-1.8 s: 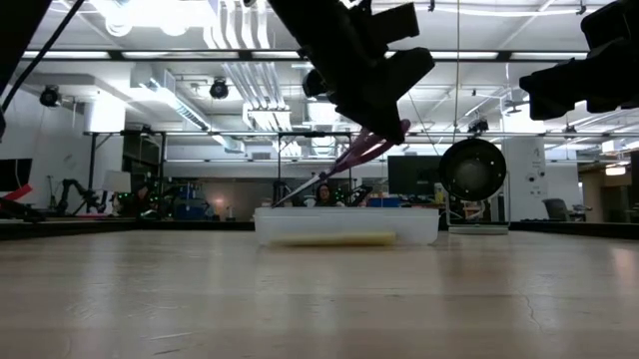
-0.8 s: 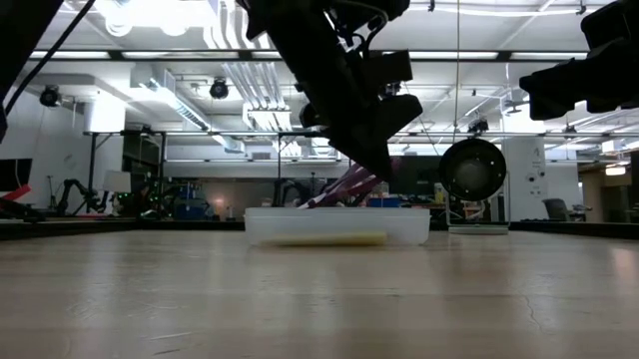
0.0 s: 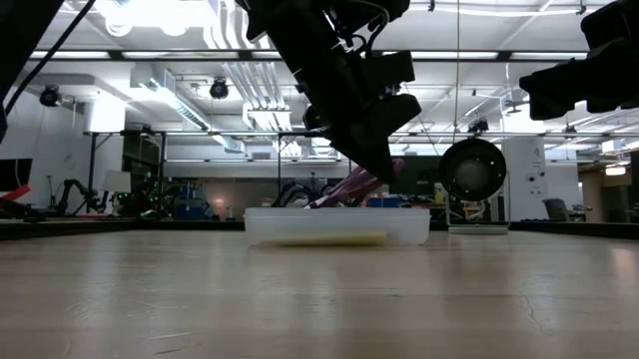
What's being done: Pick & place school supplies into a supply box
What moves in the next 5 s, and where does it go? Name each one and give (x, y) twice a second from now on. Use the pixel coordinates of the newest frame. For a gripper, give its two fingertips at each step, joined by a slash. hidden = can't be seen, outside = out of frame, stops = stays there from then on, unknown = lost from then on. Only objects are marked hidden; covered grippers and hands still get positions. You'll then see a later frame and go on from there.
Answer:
robot's left gripper: (388, 177)/(388, 177) (383, 175)/(391, 179) (383, 175)/(391, 179) (376, 176)/(383, 179) (344, 141)/(346, 138) (287, 122)/(284, 117) (239, 97)/(234, 90) (195, 72)/(187, 63) (177, 58)/(168, 48) (162, 54)/(152, 44) (150, 63)/(140, 54)

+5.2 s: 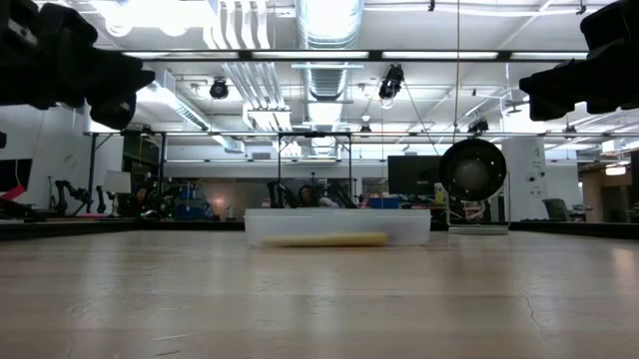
robot's left gripper: (152, 77)/(142, 68) (155, 89)/(146, 82) (157, 113)/(149, 107) (157, 142)/(149, 137) (154, 165)/(145, 161) (153, 169)/(145, 166) (162, 127)/(155, 121) (165, 108)/(157, 102) (168, 73)/(160, 64) (144, 31)/(130, 19) (124, 28)/(106, 15)

